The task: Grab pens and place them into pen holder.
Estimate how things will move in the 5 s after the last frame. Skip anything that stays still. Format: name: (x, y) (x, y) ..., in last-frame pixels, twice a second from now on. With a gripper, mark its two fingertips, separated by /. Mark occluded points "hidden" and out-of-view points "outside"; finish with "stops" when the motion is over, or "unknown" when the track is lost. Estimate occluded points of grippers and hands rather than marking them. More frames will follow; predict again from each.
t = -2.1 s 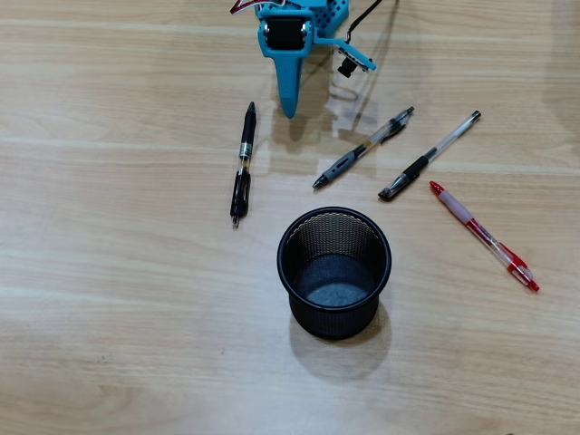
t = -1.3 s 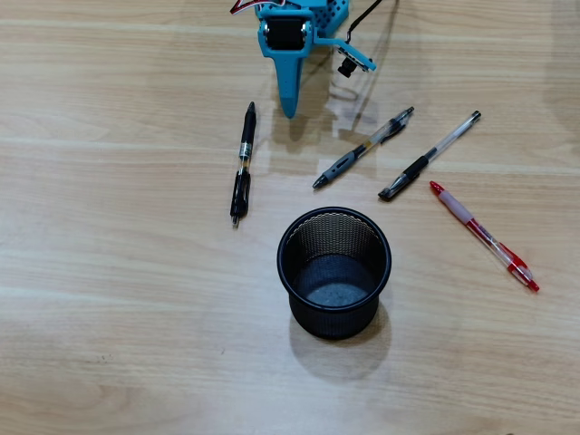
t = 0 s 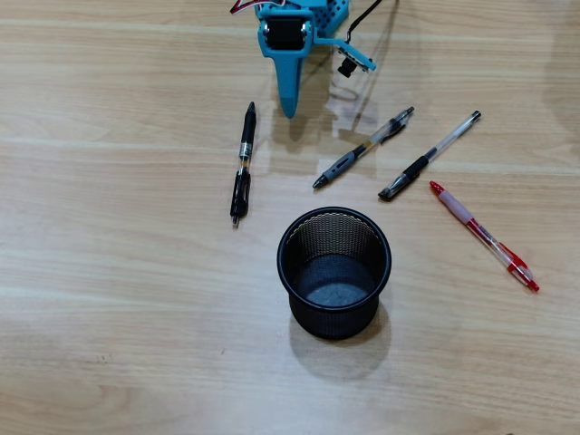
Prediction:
black retractable pen: (244, 164) (244, 164) (244, 164) (244, 164) (244, 164) (244, 164) (244, 164) (248, 161) (243, 137) (220, 75) (242, 18)
blue robot gripper: (290, 118)/(291, 114) (293, 118)/(295, 114) (280, 101)/(286, 102) (258, 70)/(269, 72) (236, 103)/(265, 105) (220, 144)/(268, 148) (220, 162)/(269, 167) (233, 161)/(265, 166) (238, 140)/(253, 143) (210, 77)/(232, 81) (228, 25)/(254, 27)

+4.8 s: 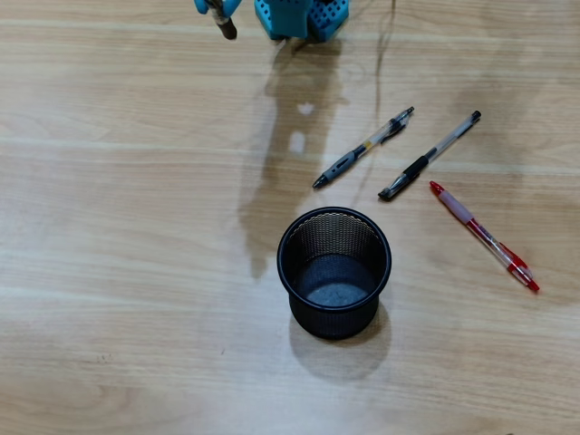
black retractable pen: (216, 9) (281, 33) (330, 165) (357, 250) (337, 267) (323, 277) stops
blue robot gripper: (203, 12)/(227, 15) (266, 44)/(295, 43) (316, 179)/(342, 176) (342, 263)/(370, 259) (322, 201)/(352, 197) (319, 124)/(342, 122) (343, 69)/(353, 71) (349, 89)/(370, 94) (345, 96)/(378, 108) (350, 107)/(389, 126) (351, 120)/(385, 140)

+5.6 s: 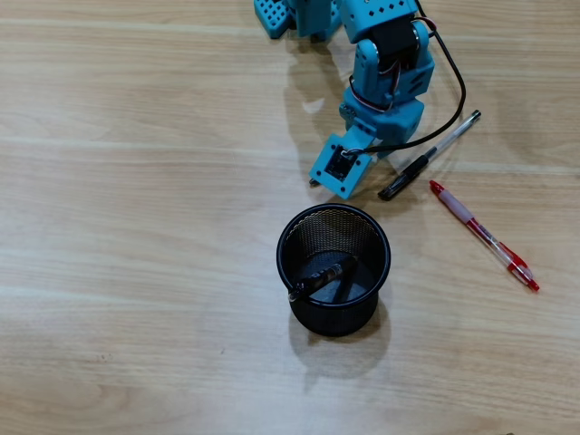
gray-grip pen: (362, 147) (362, 146) (333, 110) (314, 91) (328, 33) (364, 181) (352, 230) (315, 290) stops
blue robot gripper: (353, 136)/(380, 158) (359, 141)/(370, 149) (334, 104)/(346, 109) (311, 88)/(328, 91) (313, 40)/(343, 36) (349, 201)/(372, 198) (341, 243)/(362, 240) (321, 248)/(362, 240) (382, 194)/(390, 196) (459, 156)/(466, 155) (480, 163)/(494, 153)

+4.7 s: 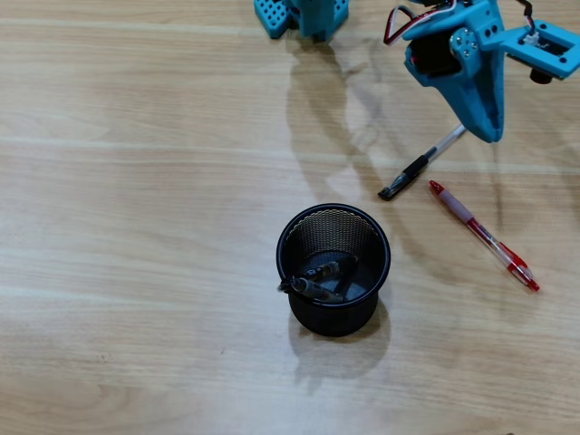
red pen: (484, 236) (484, 236) (484, 236) (484, 236) (484, 236) (462, 188) (440, 140) (416, 107) (386, 116) (358, 137) (344, 203)
blue robot gripper: (489, 141)/(497, 139) (474, 177)/(493, 163) (459, 212)/(488, 188) (460, 227)/(489, 204) (461, 241)/(490, 220) (438, 191)/(464, 175) (414, 142)/(437, 130) (388, 110)/(411, 102) (358, 128)/(383, 125) (332, 157)/(359, 155) (325, 205)/(353, 202)

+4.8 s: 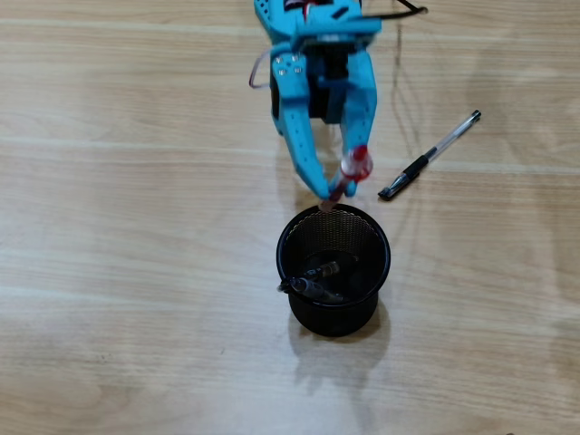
red pen: (345, 179) (342, 240) (336, 278) (334, 284) stops
clear pen with black cap: (430, 156) (430, 156) (430, 156) (430, 156) (430, 156) (430, 156) (430, 156) (430, 156) (430, 156) (433, 158) (441, 162)
blue robot gripper: (325, 198)/(350, 195) (325, 217)/(357, 212) (351, 216)/(370, 215) (398, 183)/(408, 185) (415, 133)/(423, 134) (411, 107)/(423, 111) (407, 97)/(436, 109) (412, 108)/(455, 127) (412, 129)/(460, 150) (407, 135)/(456, 160) (424, 145)/(458, 163)

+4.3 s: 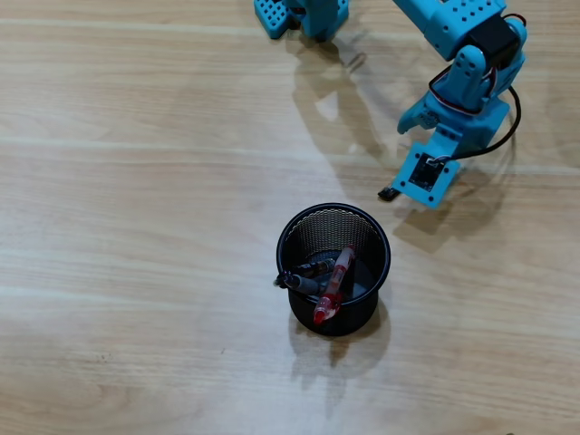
clear pen with black cap: (430, 156) (438, 160) (446, 165) (437, 160) (358, 116) (339, 110) (368, 117) (386, 124) (394, 140) (373, 208) (348, 255)
blue robot gripper: (400, 131)/(455, 160) (417, 141)/(457, 162) (435, 151)/(459, 164) (432, 152)/(445, 159) (352, 119)/(367, 122) (325, 120)/(344, 118) (345, 133)/(368, 132) (362, 147)/(385, 149) (370, 167)/(392, 169) (360, 216)/(381, 215) (347, 230)/(379, 226)

